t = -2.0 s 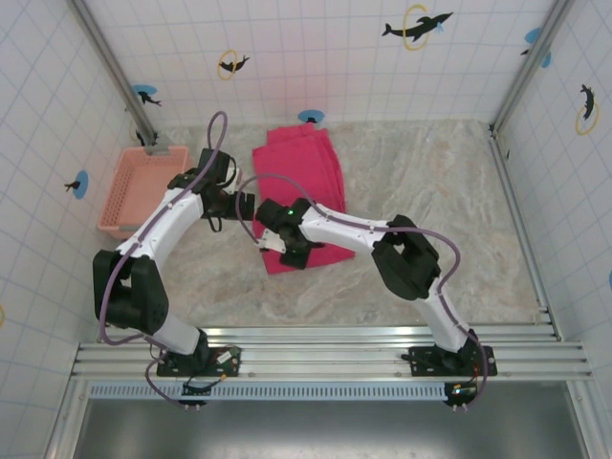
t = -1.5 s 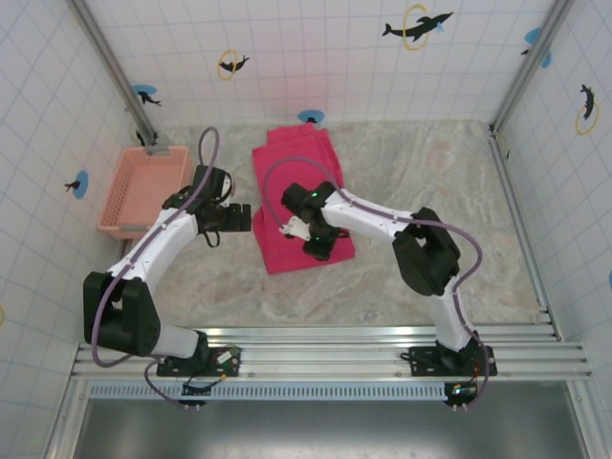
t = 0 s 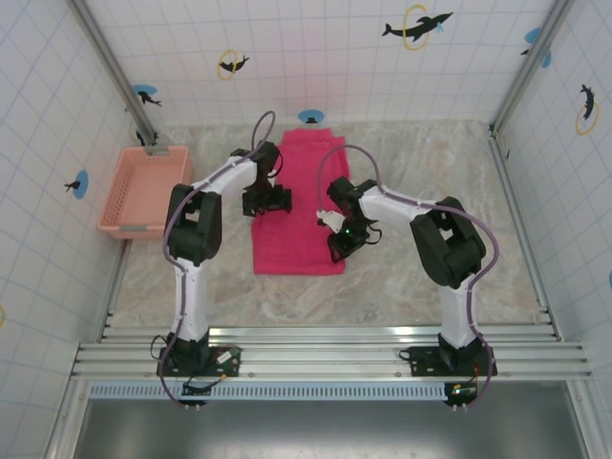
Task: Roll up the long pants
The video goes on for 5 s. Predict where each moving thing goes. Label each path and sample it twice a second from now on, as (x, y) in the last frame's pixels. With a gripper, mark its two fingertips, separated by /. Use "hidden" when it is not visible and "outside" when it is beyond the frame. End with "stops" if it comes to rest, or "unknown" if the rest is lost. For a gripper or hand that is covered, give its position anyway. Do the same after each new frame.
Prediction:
robot's left gripper: (259, 216)/(288, 212) (245, 200)/(275, 204) (221, 209)/(251, 209) (208, 203)/(241, 206) (209, 203)/(242, 209) (212, 195)/(244, 204) (228, 199)/(258, 213) (245, 205)/(272, 221) (252, 232)/(275, 247) (257, 231)/(280, 246) (259, 231)/(281, 246)
robot's right gripper: (334, 261)/(343, 255) (328, 272)/(335, 254) (314, 286)/(315, 268) (308, 274)/(309, 261) (309, 267)/(309, 253) (305, 271)/(306, 267) (297, 261)/(299, 259) (302, 249)/(305, 249) (304, 240)/(312, 237) (316, 255)/(322, 240) (302, 282)/(304, 265)

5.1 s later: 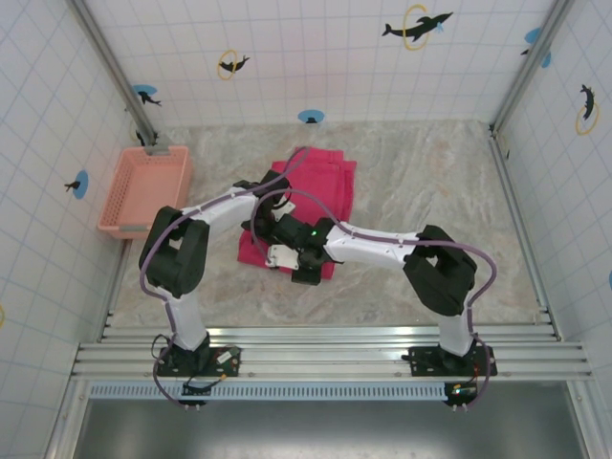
magenta long pants: (299, 214) (299, 213) (299, 209) (301, 221) (302, 227) (304, 226) (305, 225) (305, 223) (305, 222) (303, 213) (303, 228)
robot's left gripper: (259, 231)/(281, 246) (259, 232)/(281, 246) (252, 215)/(275, 229) (245, 203)/(270, 217) (245, 204)/(267, 218) (252, 219)/(273, 233) (255, 225)/(275, 239) (255, 224)/(276, 239) (256, 224)/(276, 239) (255, 224)/(276, 237) (246, 200)/(271, 213)
robot's right gripper: (302, 281)/(304, 263) (305, 273)/(305, 257) (301, 263)/(301, 259) (295, 259)/(296, 258) (309, 251)/(311, 251) (308, 248)/(310, 249) (316, 239)/(325, 237) (312, 280)/(316, 260) (307, 273)/(308, 248) (306, 253)/(306, 246) (302, 268)/(303, 265)

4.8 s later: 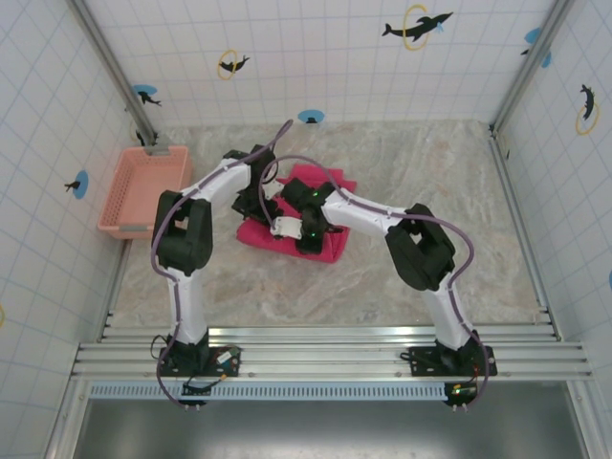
magenta long pants: (301, 215) (305, 248) (308, 245) (311, 242) (312, 240) (311, 241) (310, 243) (310, 242) (312, 240) (321, 234) (328, 231)
robot's left gripper: (250, 217)/(273, 229) (245, 199)/(269, 212) (247, 205)/(271, 219) (255, 214)/(278, 229) (262, 214)/(285, 228) (262, 214)/(285, 229) (262, 214)/(285, 229) (262, 214)/(285, 229) (260, 205)/(285, 222) (248, 181)/(275, 198) (267, 192)/(295, 206)
robot's right gripper: (303, 254)/(304, 249) (299, 264)/(301, 264) (310, 255)/(313, 256) (310, 251)/(314, 252) (325, 243)/(337, 234) (321, 261)/(332, 234) (304, 259)/(316, 231) (308, 281)/(317, 255) (314, 261)/(317, 254) (312, 254)/(316, 253) (326, 238)/(329, 240)

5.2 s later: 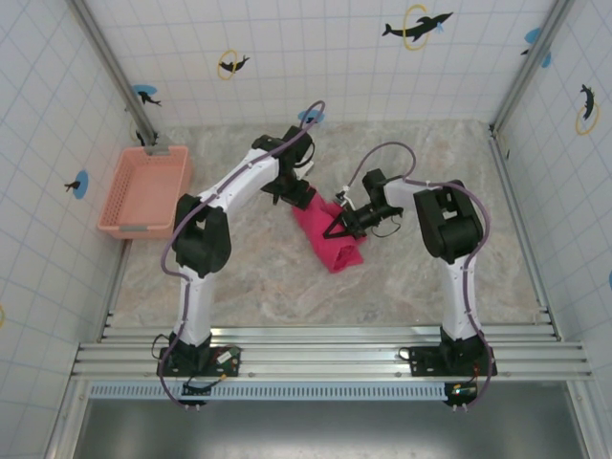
magenta long pants: (329, 230) (332, 231) (345, 229) (353, 231) (349, 231) (342, 230) (335, 229) (330, 227) (336, 218) (337, 210) (333, 198)
robot's left gripper: (277, 193)/(304, 207) (295, 201)/(321, 214) (307, 204)/(334, 215) (315, 206)/(342, 217) (315, 208)/(342, 219) (314, 211)/(342, 220) (312, 211)/(340, 220) (273, 204)/(302, 209) (206, 178)/(240, 181) (164, 198)/(197, 198) (177, 209)/(202, 207)
robot's right gripper: (325, 237)/(328, 240) (327, 236)/(330, 240) (328, 227)/(348, 233) (359, 225)/(386, 226) (353, 237)/(376, 241) (343, 236)/(365, 246) (341, 239)/(347, 242) (341, 236)/(344, 237) (346, 225)/(350, 226) (345, 217)/(348, 217) (342, 206)/(346, 207)

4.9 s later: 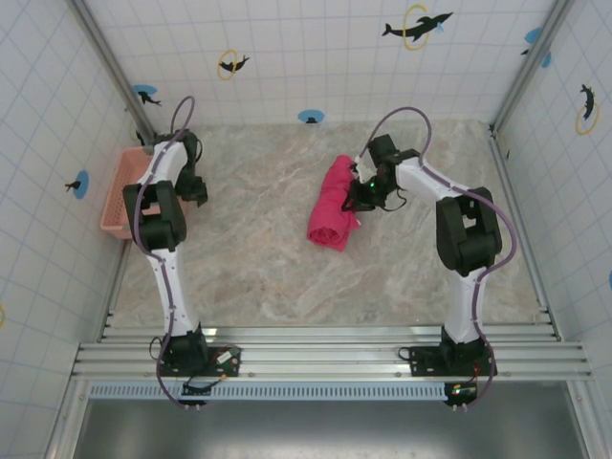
magenta long pants: (335, 204) (325, 173) (318, 155) (273, 143) (233, 153) (213, 182) (212, 187) (211, 193) (210, 196) (227, 191) (239, 189)
peach plastic basket: (147, 192) (164, 195) (194, 201) (201, 201) (205, 201) (205, 201) (204, 201) (204, 201) (204, 201) (219, 197) (229, 195)
robot's left gripper: (171, 208)/(197, 207) (204, 215)/(228, 211) (237, 216)/(262, 213) (227, 164)/(259, 159) (148, 189)/(183, 175) (137, 229)/(173, 212) (138, 234)/(175, 218) (147, 246)/(182, 231) (151, 236)/(186, 226) (185, 210)/(218, 212) (209, 194)/(240, 203)
robot's right gripper: (343, 209)/(346, 209) (335, 180)/(338, 181) (329, 162)/(332, 163) (309, 144)/(311, 144) (238, 169)/(240, 168) (225, 185)/(227, 185) (218, 191)/(221, 191) (216, 188)/(234, 185) (304, 141)/(328, 140) (394, 210)/(423, 206) (408, 214)/(438, 209)

